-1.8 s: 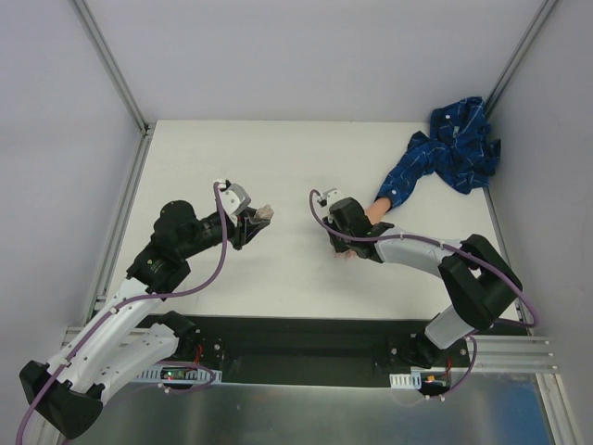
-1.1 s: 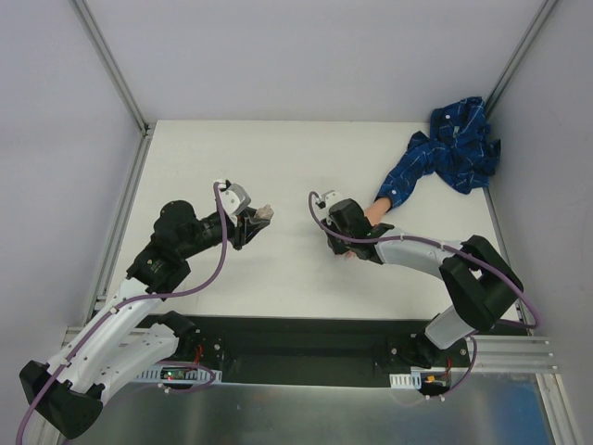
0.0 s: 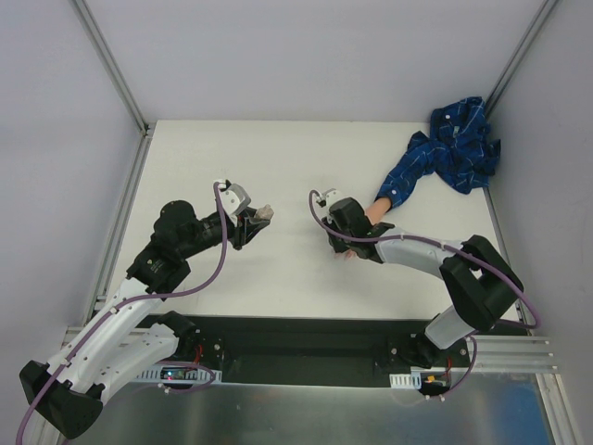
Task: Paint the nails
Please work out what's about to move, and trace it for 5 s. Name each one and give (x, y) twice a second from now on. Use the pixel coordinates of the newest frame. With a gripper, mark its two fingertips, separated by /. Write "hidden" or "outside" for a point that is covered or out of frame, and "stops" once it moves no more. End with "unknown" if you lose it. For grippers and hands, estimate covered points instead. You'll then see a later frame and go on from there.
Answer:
pink nail polish bottle: (264, 213) (264, 217) (283, 239) (290, 256) (291, 260) stops
white polish cap with brush: hidden hidden hidden (315, 252) (302, 250) (298, 249) (296, 250) (294, 251) (295, 251) hidden (294, 255)
robot's left gripper: (265, 213)/(268, 218) (265, 215)/(268, 219) (285, 237)/(286, 242) (295, 258)/(294, 264) stops
robot's right gripper: (331, 240)/(334, 239) (334, 227)/(336, 226) (350, 230)/(352, 229) (306, 243)/(309, 241) (298, 242)/(301, 240) (296, 243)/(299, 240) (294, 243)/(297, 241) (291, 243)/(294, 241) (292, 246)/(295, 243) (285, 253)/(288, 251) (281, 257)/(300, 244)

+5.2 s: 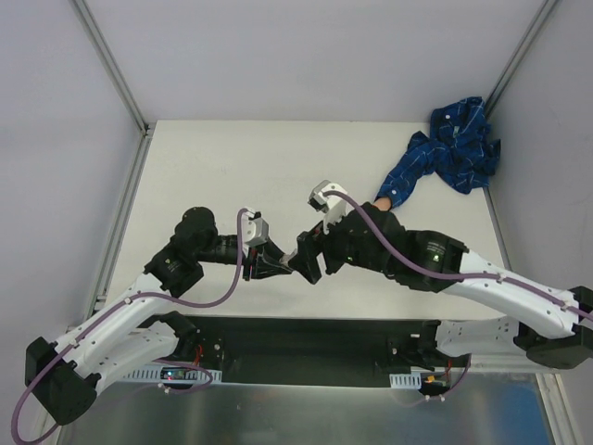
robot's left gripper: (293, 262)/(293, 268) (295, 273)/(294, 278) (294, 275)/(293, 280) (282, 251)/(283, 256) (283, 244)/(285, 249) (293, 271)/(292, 277) (293, 274)/(292, 280) (289, 263)/(289, 269) (281, 245)/(283, 250) (291, 255)/(292, 260) (295, 271)/(294, 276)
robot's right gripper: (289, 261)/(311, 241) (297, 269)/(302, 254) (293, 266)/(294, 262) (280, 245)/(284, 243) (281, 240)/(305, 231) (292, 270)/(300, 248) (285, 268)/(286, 260) (281, 259)/(283, 255) (277, 238)/(283, 236) (291, 243)/(309, 224) (282, 273)/(285, 256)

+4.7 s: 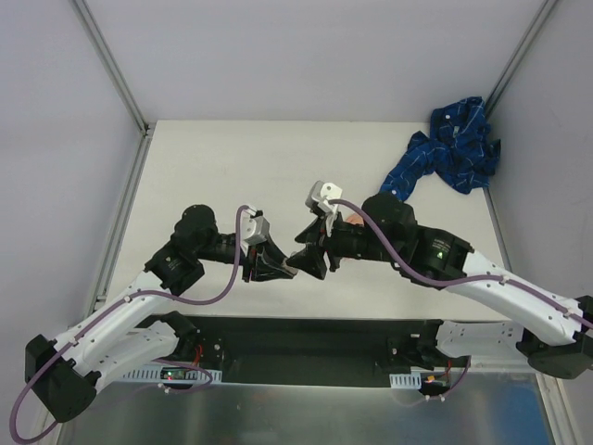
pink nail polish bottle: (290, 266) (289, 271) (279, 259) (279, 244) (286, 260) (286, 263) hidden (283, 245) (286, 263) (287, 267) (288, 270)
white polish cap with brush: (294, 257) hidden hidden (283, 236) (290, 253) hidden hidden (284, 237) (289, 253) hidden hidden
robot's left gripper: (295, 266)/(294, 272) (295, 272)/(294, 278) (285, 255)/(286, 260) (282, 242)/(284, 247) (294, 264)/(293, 269) (293, 268)/(293, 273) (273, 245)/(276, 249) (281, 239)/(283, 243) (294, 266)/(294, 271) stops
robot's right gripper: (286, 260)/(294, 241) (283, 262)/(284, 259) (277, 244)/(279, 243) (273, 242)/(295, 234) (283, 268)/(291, 244) (282, 259)/(282, 258) (266, 234)/(269, 233) (278, 246)/(306, 231) (282, 263)/(289, 249) (282, 257)/(283, 254) (281, 260)/(281, 258)

